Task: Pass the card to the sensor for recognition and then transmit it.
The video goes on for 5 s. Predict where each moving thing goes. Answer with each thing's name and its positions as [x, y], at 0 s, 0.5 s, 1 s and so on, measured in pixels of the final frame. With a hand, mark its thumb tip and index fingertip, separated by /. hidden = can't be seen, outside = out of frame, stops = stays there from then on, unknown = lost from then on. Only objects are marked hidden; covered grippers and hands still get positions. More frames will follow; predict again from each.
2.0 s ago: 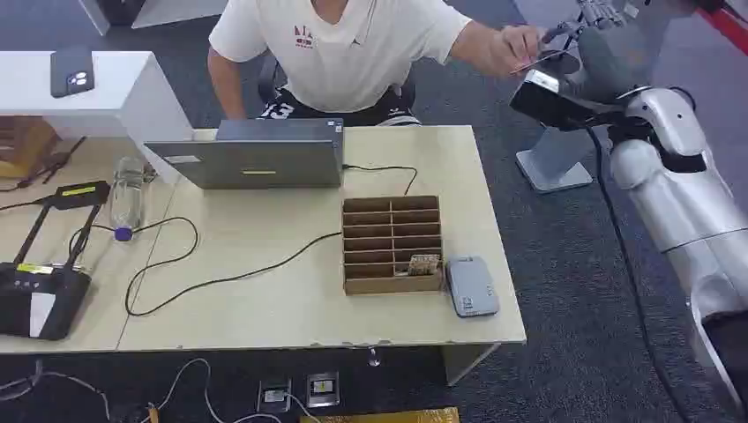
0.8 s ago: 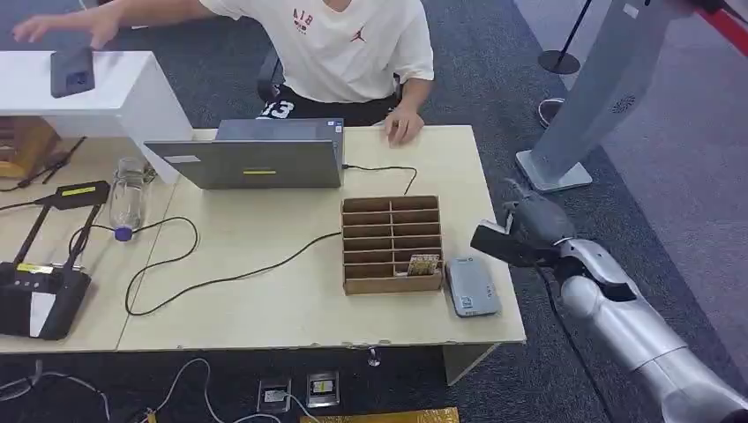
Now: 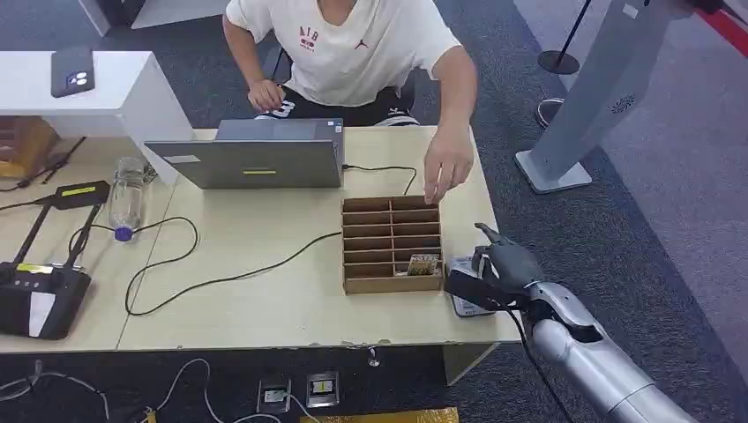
pale printed card: [482, 266] [471, 268] [472, 264] [473, 264] [486, 244] [523, 193] [541, 169] [555, 146] [571, 59] [528, 56] [484, 88]
yellowish printed card: [423, 265] [423, 266] [420, 272] [418, 277] stops
robot hand: [480, 275]/[475, 262] [469, 275]/[464, 264] [470, 271]/[465, 261] [471, 270]/[466, 259] [484, 251]/[479, 240] [523, 199]/[520, 185] [537, 174]/[533, 162] [549, 152]/[545, 139] [567, 66]/[560, 54] [525, 62]/[520, 50] [504, 77]/[502, 48]
human hand on the left: [282, 96]/[278, 106] [273, 115]/[265, 122] [273, 115]/[265, 122] [273, 115]/[265, 122] [273, 115]/[265, 122] [273, 115]/[265, 122] [273, 115]/[265, 122] [273, 115]/[265, 122] [274, 114]/[266, 122] [275, 113]/[267, 122] [209, 86]/[183, 82]
human hand on the right: [429, 187]/[429, 202] [417, 255]/[417, 269] [414, 265]/[411, 283] [417, 263]/[415, 278] [403, 272]/[415, 278] [414, 268]/[413, 279] [430, 250]/[431, 265] [474, 193]/[478, 205] [523, 129]/[543, 126] [509, 95]/[525, 95] [475, 97]/[485, 98]

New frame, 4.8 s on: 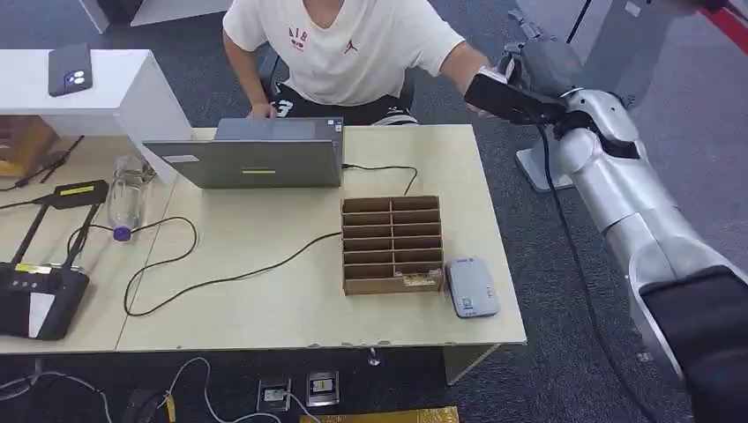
dark smartphone: [69, 70] [69, 70] [79, 28] [167, 54] [255, 81] [324, 102] stops
pale printed card: [510, 69] [446, 117] [431, 148] [429, 149] stops
robot hand: [508, 75]/[501, 63] [497, 79]/[504, 25] [458, 138]/[479, 70] [445, 188]/[455, 126] [431, 237]/[431, 181] [420, 279]/[411, 228] [422, 277]/[426, 221] [424, 275]/[434, 216] [421, 284]/[422, 227] [415, 293]/[409, 235] [411, 294]/[403, 240]
human hand on the left: [275, 113]/[267, 122] [111, 44]/[58, 23] [105, 30]/[61, 26] [180, 52]/[155, 54] [255, 73]/[249, 82] [315, 92]/[323, 106] stops
human hand on the right: [497, 86]/[507, 85] [442, 113]/[451, 117] [434, 138]/[442, 143] [400, 121]/[403, 130] [366, 104]/[365, 118] [338, 88]/[333, 107] stops

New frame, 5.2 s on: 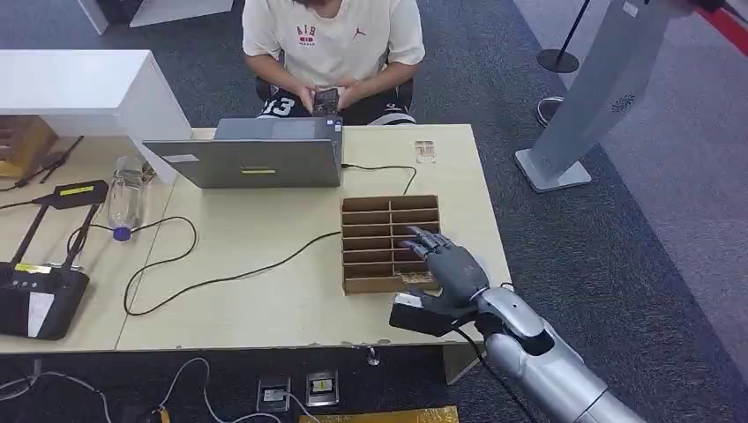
dark smartphone: [326, 102] [328, 101] [327, 100] [323, 99] [324, 98] [323, 98] [317, 93] [309, 96] [240, 89] [155, 79] [71, 69]
yellowish printed card: [418, 279] [417, 276] [415, 276] [415, 276] [415, 276] [434, 216] [450, 152] [436, 108] [407, 94] [376, 86] [345, 79]
robot hand: [411, 291]/[401, 243] [414, 282]/[412, 263] [416, 282]/[414, 269] [417, 281]/[415, 270] [417, 280]/[415, 270] [442, 218]/[439, 210] [459, 154]/[457, 147] [441, 111]/[439, 103] [471, 89]/[472, 78] [516, 71]/[521, 56] [560, 53]/[569, 35]
human hand on the left: [316, 90]/[320, 107] [317, 90]/[320, 107] [316, 90]/[319, 105] [315, 89]/[316, 105] [316, 89]/[316, 104] [315, 88]/[315, 104] [308, 82]/[305, 100] [299, 85]/[297, 100] [239, 81]/[226, 91] [166, 74]/[140, 79] [93, 67]/[54, 67]
human hand on the right: [335, 85]/[335, 107] [339, 87]/[335, 107] [338, 89]/[335, 107] [336, 90]/[332, 107] [335, 87]/[333, 105] [334, 89]/[331, 105] [331, 82]/[326, 99] [410, 90]/[422, 104] [408, 90]/[420, 102] [380, 87]/[386, 97] [353, 84]/[353, 91]

